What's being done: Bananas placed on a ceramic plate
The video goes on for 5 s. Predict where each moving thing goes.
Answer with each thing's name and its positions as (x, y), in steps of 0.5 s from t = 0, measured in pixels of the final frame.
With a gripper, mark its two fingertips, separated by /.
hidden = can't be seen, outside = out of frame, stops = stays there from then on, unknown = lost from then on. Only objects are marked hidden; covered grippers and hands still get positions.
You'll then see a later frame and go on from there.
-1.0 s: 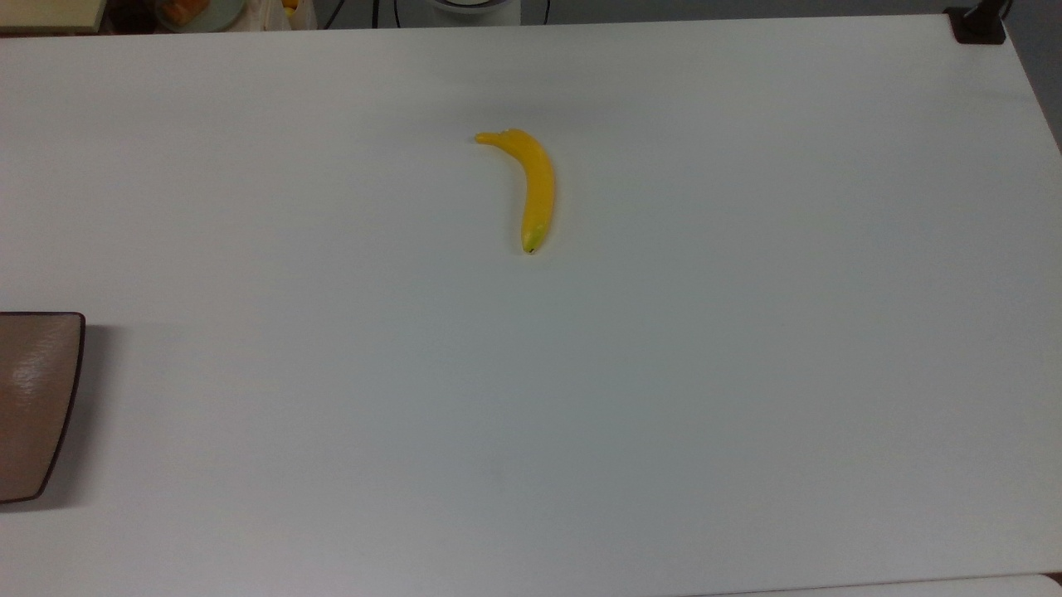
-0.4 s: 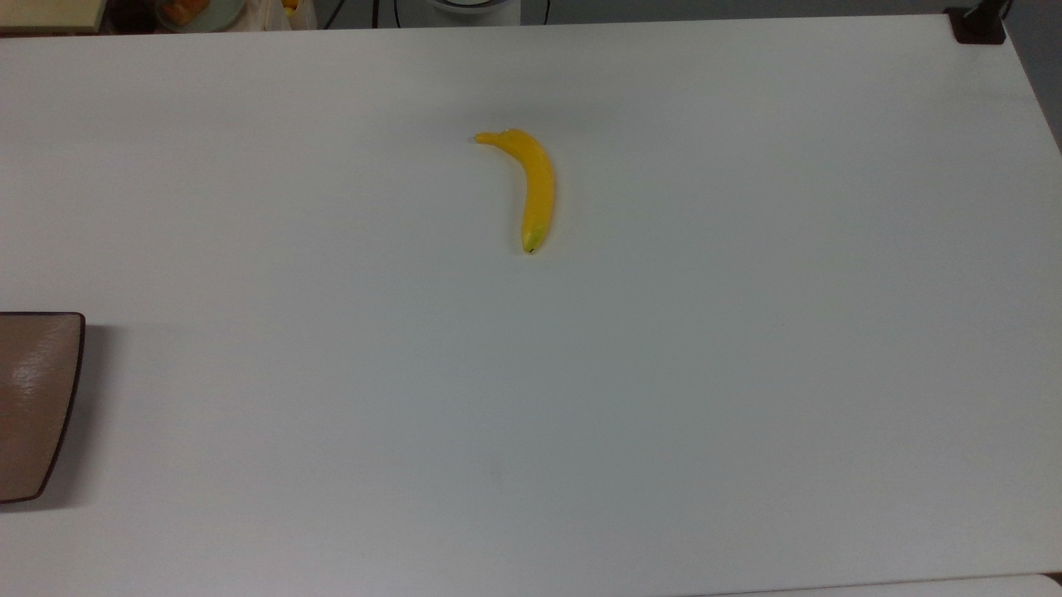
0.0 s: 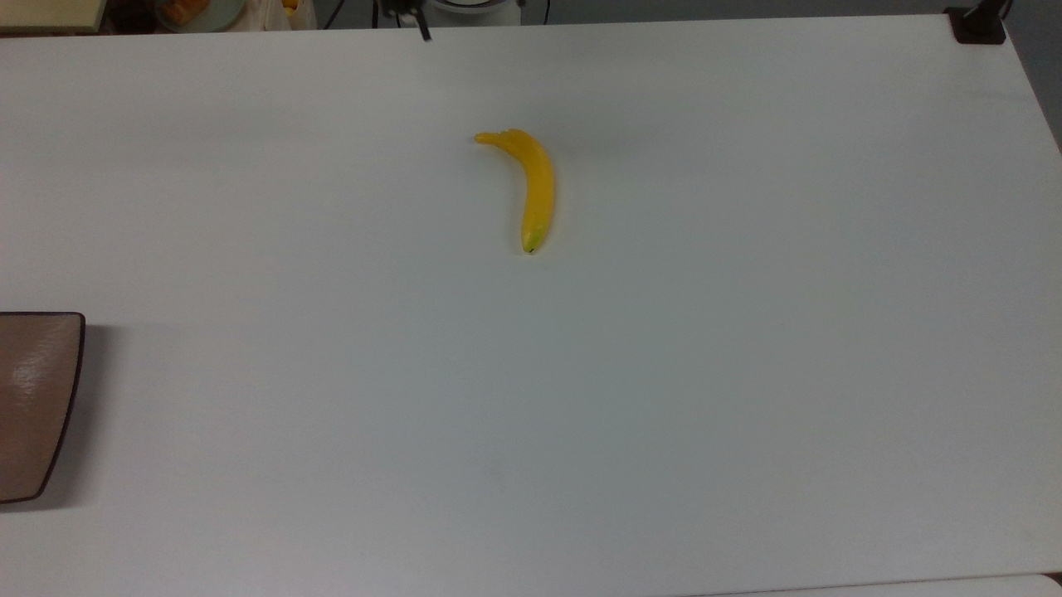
yellow banana: (534, 181) (534, 181) (534, 181) (534, 181) (534, 181) (527, 185) (510, 180) (482, 162) (392, 138) (254, 175) (103, 277)
gripper: (425, 32)/(510, 2) (489, 120)/(565, 93) (496, 181)/(565, 161) (507, 206)/(572, 197) (510, 209)/(568, 203) (522, 211)/(548, 209) (511, 210)/(538, 209) (477, 187)/(507, 188) (393, 144)/(427, 146) (243, 175)/(277, 179) (95, 281)/(129, 291)

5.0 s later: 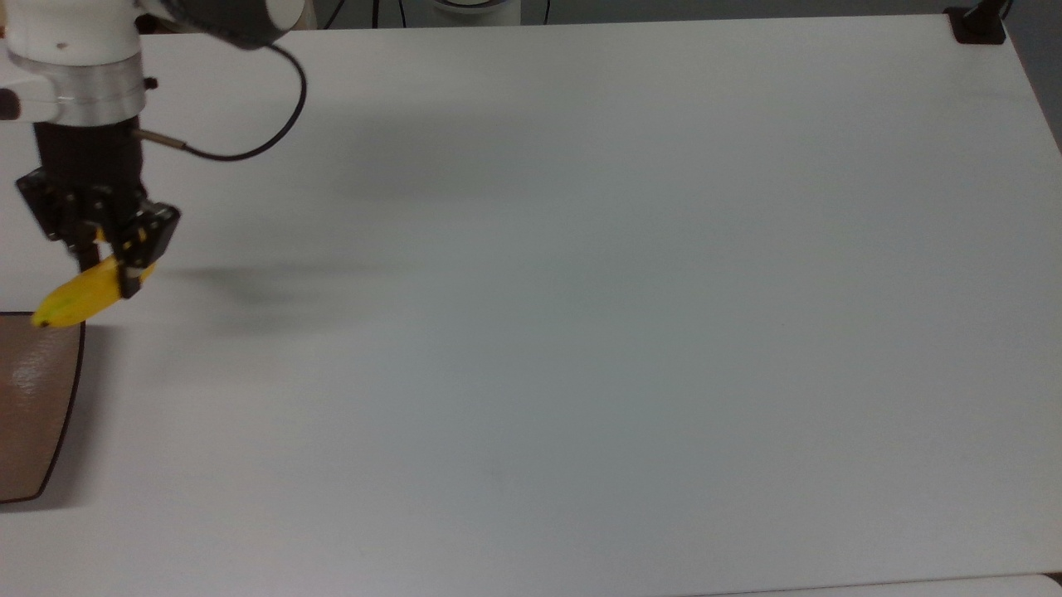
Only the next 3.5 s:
yellow banana: (100, 280) (13, 337) (2, 353) (2, 425) (3, 438) stops
gripper: (91, 283)/(126, 293) outside/(15, 362) outside outside/(2, 379) outside (78, 215)/(175, 239) (264, 15)/(369, 20) outside

